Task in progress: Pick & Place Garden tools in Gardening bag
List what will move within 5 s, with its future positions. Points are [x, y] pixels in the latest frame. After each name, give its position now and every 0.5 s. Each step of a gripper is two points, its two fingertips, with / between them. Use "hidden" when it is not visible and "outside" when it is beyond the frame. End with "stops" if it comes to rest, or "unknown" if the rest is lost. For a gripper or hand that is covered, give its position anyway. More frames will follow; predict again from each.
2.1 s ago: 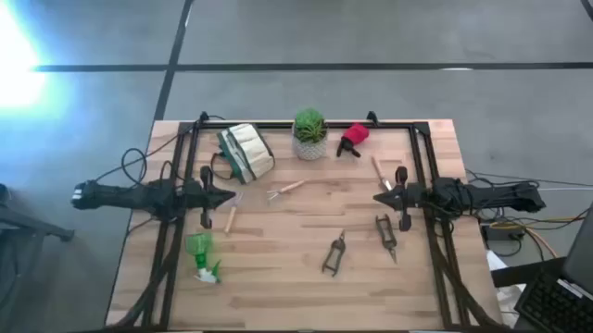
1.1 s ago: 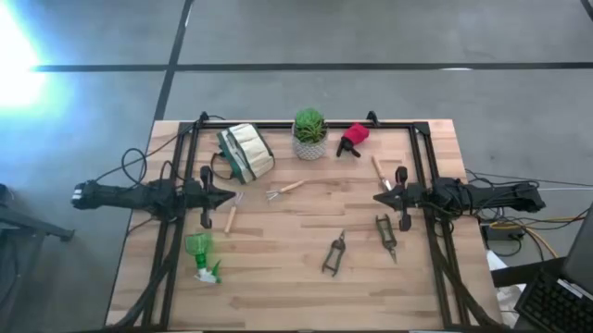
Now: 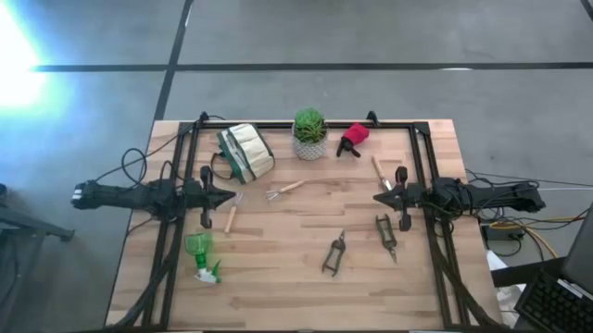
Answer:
beige and green gardening bag: [246, 154] [246, 154] [246, 154] [246, 154] [246, 154] [246, 154] [246, 154] [246, 154] [246, 154] [250, 155] [256, 161]
robot's left gripper: [239, 197]/[239, 198] [238, 198]/[238, 199] [239, 189]/[241, 194] [230, 172]/[235, 173] [225, 164]/[231, 162] [222, 165]/[228, 162] [224, 162]/[230, 158] [227, 159]/[233, 156] [231, 156]/[233, 155] [239, 154]/[239, 154] [248, 145]/[248, 145]

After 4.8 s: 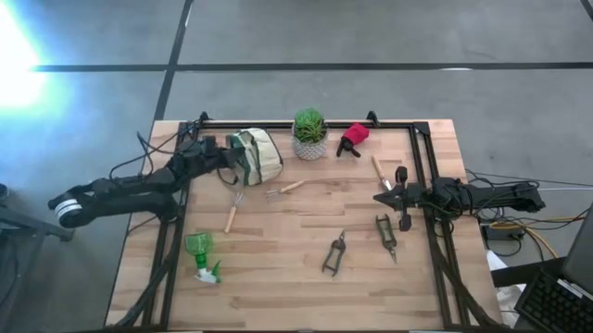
beige and green gardening bag: [254, 157] [259, 168] [264, 178] [273, 193] [286, 210] [290, 213] [294, 213] [299, 219] [301, 225] [303, 228] [304, 231]
robot's left gripper: [245, 148]/[245, 148] [244, 132]/[244, 132] [259, 150]/[259, 150] [286, 186]/[286, 186] [294, 210]/[294, 210] [295, 209]/[295, 209] [294, 205]/[294, 205] [296, 221]/[296, 221] [301, 234]/[301, 234] [305, 239]/[305, 239] [305, 240]/[305, 242]

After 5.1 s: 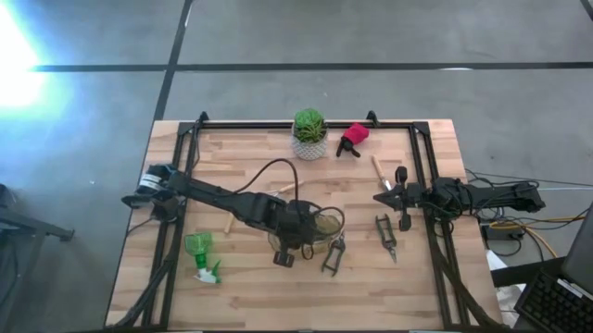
beige and green gardening bag: [304, 232] [305, 233] [305, 234] [305, 235] [305, 235] [305, 235] [305, 235] [304, 236] [302, 238] [299, 243] [299, 243]
robot's left gripper: [305, 239]/[304, 242] [305, 236]/[301, 248] [304, 230]/[300, 243] [299, 219]/[297, 232] [299, 222]/[297, 234] [296, 225]/[294, 237] [297, 229]/[296, 241] [298, 234]/[296, 245] [298, 239]/[297, 240] [297, 238]/[297, 238] [297, 233]/[297, 233]

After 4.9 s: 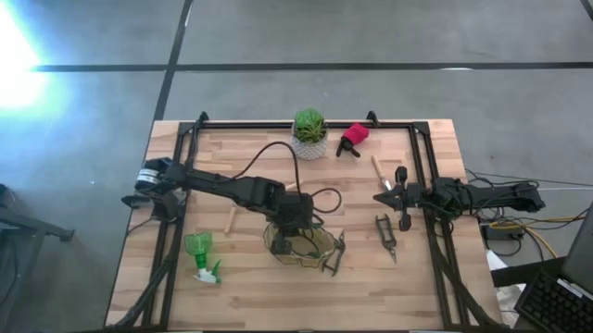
robot's right gripper: [373, 198]/[373, 198] [373, 198]/[373, 198] [373, 198]/[373, 198] [387, 194]/[387, 194] [383, 207]/[383, 207] [342, 223]/[342, 223] [328, 235]/[328, 235] [319, 243]/[319, 243] [313, 250]/[314, 249] [305, 254]/[309, 243] [302, 253]/[307, 241]

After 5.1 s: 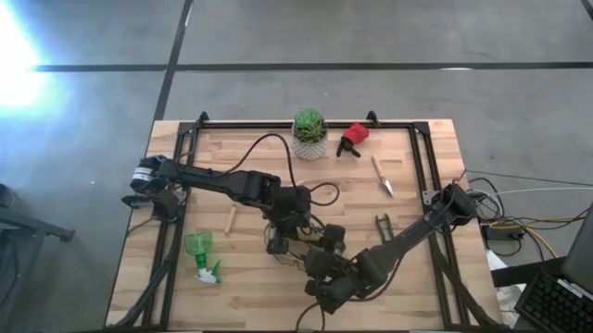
beige and green gardening bag: [298, 246] [298, 246] [298, 246] [298, 246] [298, 248] [298, 252] [299, 256] [300, 261] [301, 272] stops
robot's left gripper: [297, 239]/[297, 239] [296, 239]/[296, 239] [297, 244]/[297, 244] [298, 245]/[297, 246] [292, 239]/[289, 252] [286, 223]/[283, 239] [288, 214]/[285, 230] [288, 211]/[285, 227] [288, 206]/[286, 222] [286, 229]/[280, 243] [290, 249]/[284, 264]
robot's right gripper: [302, 252]/[306, 240] [302, 248]/[305, 239] [303, 243]/[305, 238] [304, 241]/[304, 241] [305, 242]/[305, 242] [306, 243]/[306, 243] [308, 254]/[308, 254] [308, 255]/[308, 255] [314, 273]/[314, 273] stops

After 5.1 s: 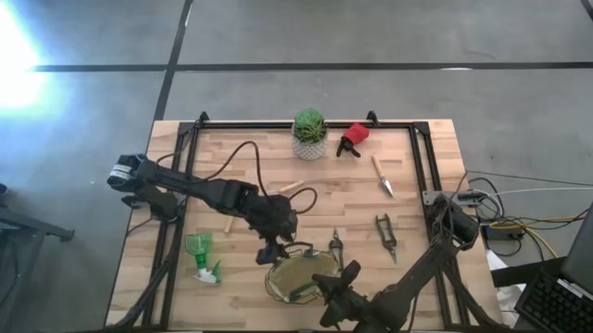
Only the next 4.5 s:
robot's left gripper: [292, 242]/[289, 258] [292, 246]/[290, 263] [289, 244]/[288, 261] [292, 252]/[291, 266] [299, 256]/[299, 256] [298, 253]/[298, 253] [299, 249]/[299, 249] stops
robot's right gripper: [314, 275]/[314, 275] [313, 273]/[313, 273] [313, 273]/[313, 273] [312, 272]/[312, 272] [311, 272]/[311, 272] [310, 274]/[310, 273] [309, 285]/[309, 285] [312, 299]/[312, 299] [312, 316]/[312, 316] [313, 319]/[310, 309]

